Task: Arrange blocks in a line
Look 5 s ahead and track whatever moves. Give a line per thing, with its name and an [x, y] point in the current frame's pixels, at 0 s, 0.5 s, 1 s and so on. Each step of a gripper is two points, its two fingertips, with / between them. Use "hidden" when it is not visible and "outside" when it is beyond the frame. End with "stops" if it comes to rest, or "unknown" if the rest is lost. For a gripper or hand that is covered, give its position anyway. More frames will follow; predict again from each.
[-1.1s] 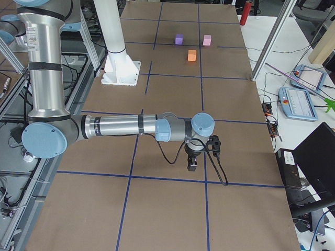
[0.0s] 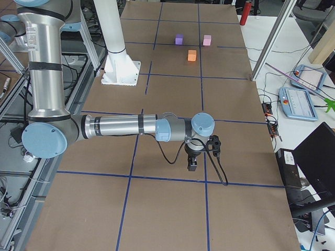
orange block: [192, 55] [192, 55] [192, 55] [192, 55] [192, 55] [192, 53] [192, 47] [192, 41] stops
right gripper: outside outside [198, 41]/[198, 36] [195, 52]/[195, 46] [193, 57]/[193, 52] [192, 56]/[192, 50] [192, 50]/[192, 45] [192, 44]/[192, 39] [194, 36]/[194, 31] [199, 26]/[199, 21] outside

